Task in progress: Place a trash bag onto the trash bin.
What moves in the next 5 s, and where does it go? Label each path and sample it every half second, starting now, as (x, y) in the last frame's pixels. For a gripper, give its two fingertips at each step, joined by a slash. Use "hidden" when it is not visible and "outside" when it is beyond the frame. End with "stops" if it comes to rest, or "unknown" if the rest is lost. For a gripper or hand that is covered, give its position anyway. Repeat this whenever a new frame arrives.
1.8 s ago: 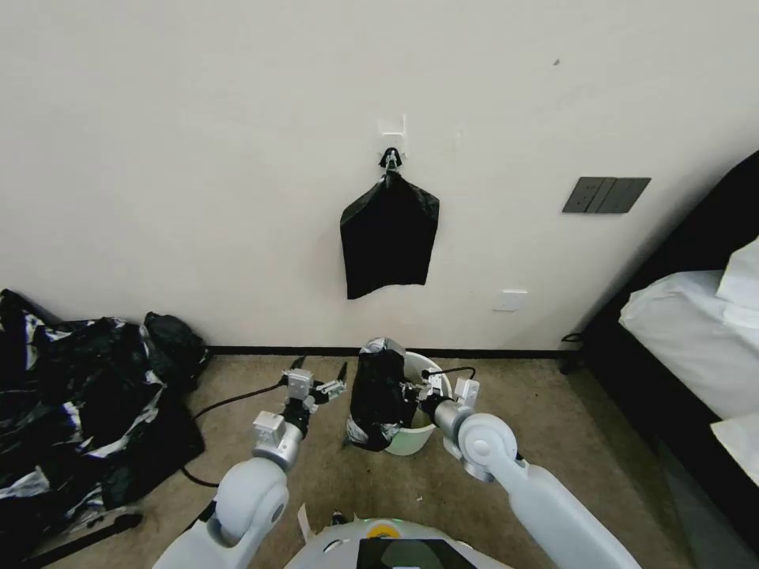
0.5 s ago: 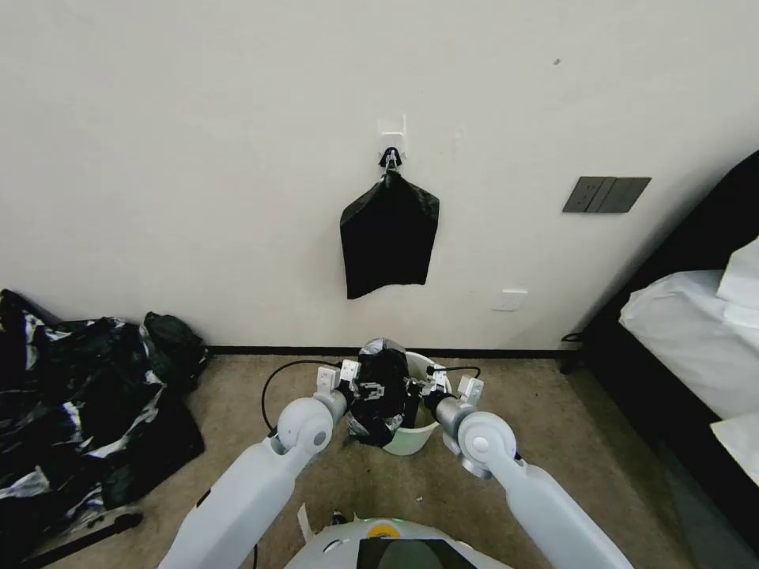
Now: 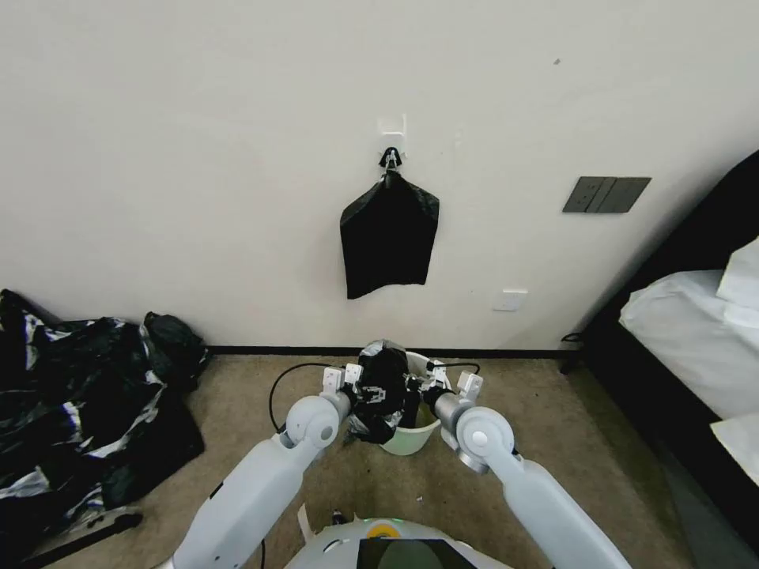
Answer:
black trash bag: (382, 394) (384, 395) (385, 393) (384, 390) (382, 379) (384, 354) (392, 348) (395, 348) (396, 349) (396, 351) (394, 355)
pale green trash bin: (406, 403) (406, 403) (406, 403) (406, 403) (397, 391) (390, 365) (390, 359) (392, 360) (395, 360) (394, 361) (389, 363)
robot's left gripper: (354, 379)/(386, 385) (361, 382)/(387, 386) (363, 385)/(385, 389) (368, 386)/(374, 387) (364, 381)/(365, 381) (351, 346)/(352, 346) (347, 346)/(348, 346) (355, 345)/(356, 345) (358, 347)/(359, 347) (351, 348)/(352, 347) (348, 348)/(349, 348)
robot's right gripper: (402, 370)/(402, 370) (400, 376)/(400, 376) (401, 376)/(401, 376) (400, 377)/(400, 377) (406, 368)/(406, 368) (421, 352)/(421, 352) (455, 344)/(455, 343) (454, 349)/(454, 349) (452, 353)/(452, 353) (472, 351)/(455, 348) (471, 318)/(437, 324)

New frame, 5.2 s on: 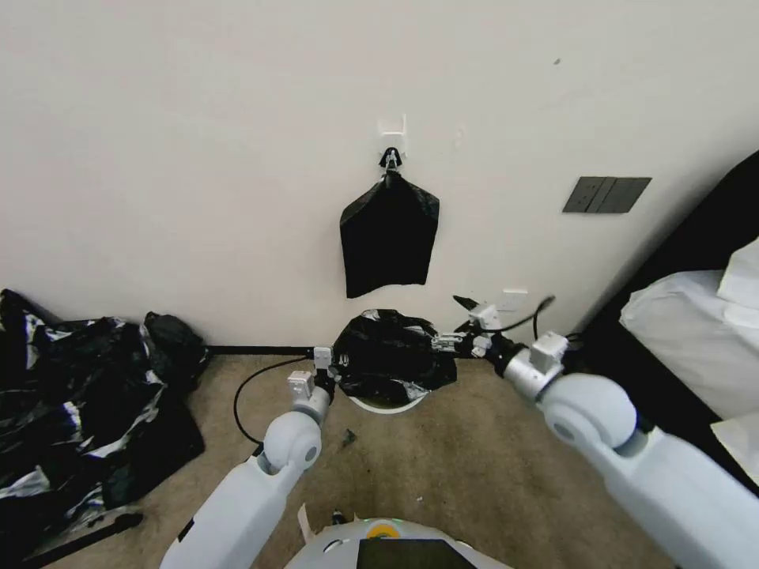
black trash bag: (393, 357) (395, 357) (400, 357) (405, 357) (411, 363) (416, 366) (413, 361) (405, 353) (396, 350) (393, 344) (392, 344)
pale green trash bin: (387, 364) (388, 363) (393, 365) (399, 367) (406, 375) (414, 380) (413, 374) (406, 366) (397, 361) (392, 354) (391, 351)
robot's left gripper: (347, 342)/(348, 342) (350, 336)/(351, 336) (350, 335)/(352, 335) (354, 339)/(355, 339) (363, 346)/(364, 346) (370, 342)/(371, 343) (367, 341)/(369, 342) (361, 340)/(362, 340) (353, 339)/(354, 339) (349, 326)/(350, 326) (352, 324)/(354, 325)
robot's right gripper: (455, 298)/(420, 320) (430, 319)/(406, 346) (417, 330)/(408, 340) (418, 317)/(416, 319) (434, 303)/(433, 303) (442, 317)/(441, 317) (449, 320)/(441, 321) (469, 317)/(448, 318) (471, 297)/(444, 302) (423, 353)/(401, 379) (420, 364)/(405, 380)

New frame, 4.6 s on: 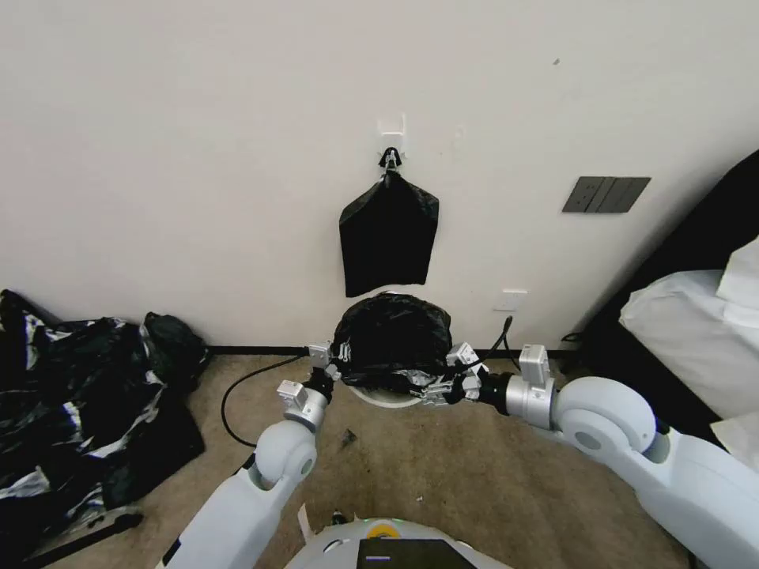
robot's left gripper: (349, 326)/(350, 326) (352, 324)/(354, 324) (348, 327)/(349, 327) (345, 327)/(346, 327) (348, 327)/(349, 327) (345, 330)/(346, 329) (340, 328)/(341, 328) (344, 325)/(345, 325) (349, 325)/(350, 325) (348, 328)/(349, 328) (336, 333)/(337, 332)
robot's right gripper: (422, 357)/(401, 382) (418, 366)/(407, 380) (407, 384)/(406, 386) (407, 399)/(404, 403) (421, 393)/(405, 416) (442, 389)/(415, 417) (419, 399)/(396, 396) (421, 405)/(402, 387) (428, 402)/(407, 385) (445, 402)/(420, 388) (449, 387)/(418, 393)

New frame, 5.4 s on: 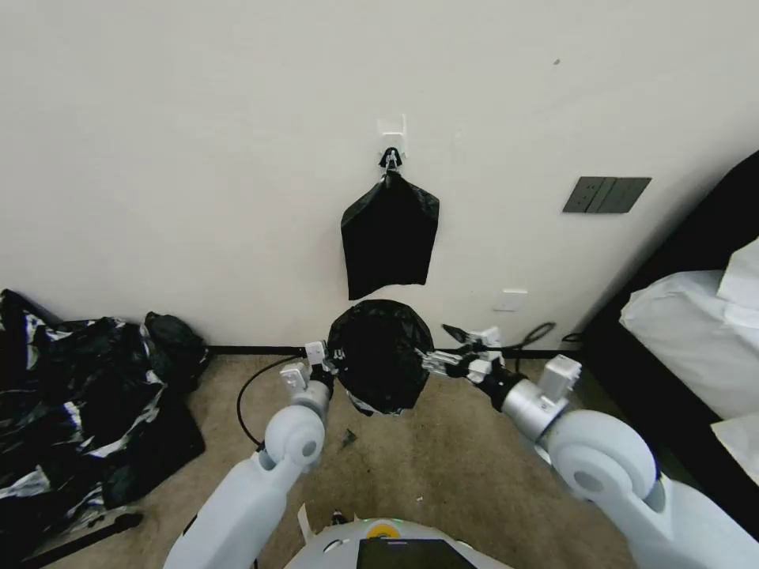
black trash bag: (381, 356) (386, 359) (391, 362) (396, 365) (395, 364) (398, 364) (401, 366) (403, 370) (402, 370) (397, 367) (400, 381)
pale green trash bin: (381, 357) (386, 360) (391, 364) (396, 366) (395, 365) (398, 365) (401, 367) (403, 371) (402, 371) (397, 368) (400, 381)
robot's left gripper: (340, 341)/(341, 340) (345, 342)/(346, 342) (349, 339)/(351, 339) (353, 340)/(354, 340) (352, 341)/(354, 342) (354, 341)/(355, 341) (356, 342)/(357, 342) (360, 343)/(361, 343) (359, 343)/(361, 343) (355, 345)/(356, 345) (355, 354)/(356, 354)
robot's right gripper: (445, 326)/(412, 338) (384, 351)/(371, 355) (371, 355)/(370, 355) (377, 355)/(377, 355) (369, 356)/(369, 357) (368, 359)/(368, 359) (381, 358)/(381, 358) (385, 360)/(385, 360) (386, 360)/(386, 360) (384, 355)/(374, 356) (412, 334)/(381, 340)

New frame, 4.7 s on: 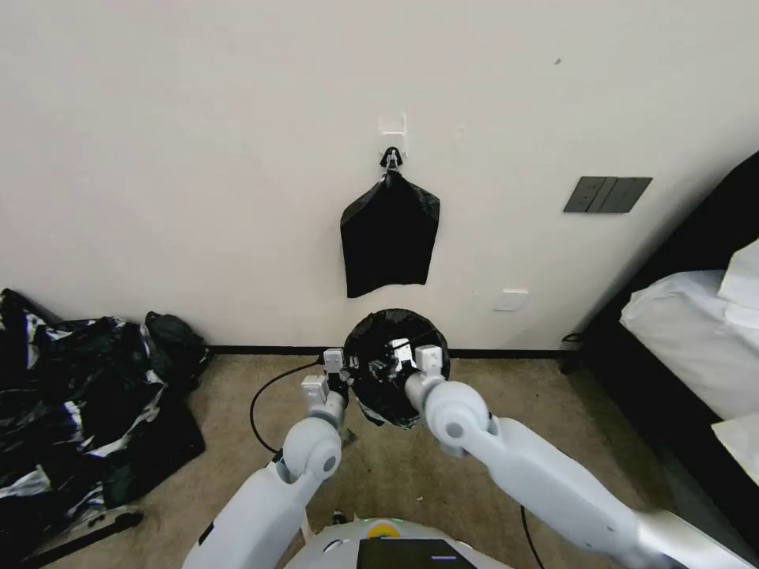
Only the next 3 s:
black trash bag: (395, 365) (404, 391) (410, 411) stops
pale green trash bin: (395, 366) (404, 392) (410, 411) stops
robot's left gripper: (354, 345)/(355, 345) (361, 369)/(362, 369) (371, 395)/(372, 395) (364, 397)/(377, 394) (340, 371)/(373, 368) (270, 334)/(309, 340) (243, 394)/(290, 400)
robot's right gripper: (384, 355)/(367, 357) (436, 314)/(397, 318) (446, 314)/(405, 316) (447, 313)/(407, 316) (457, 313)/(416, 316) (498, 354)/(457, 357) (533, 408)/(485, 405)

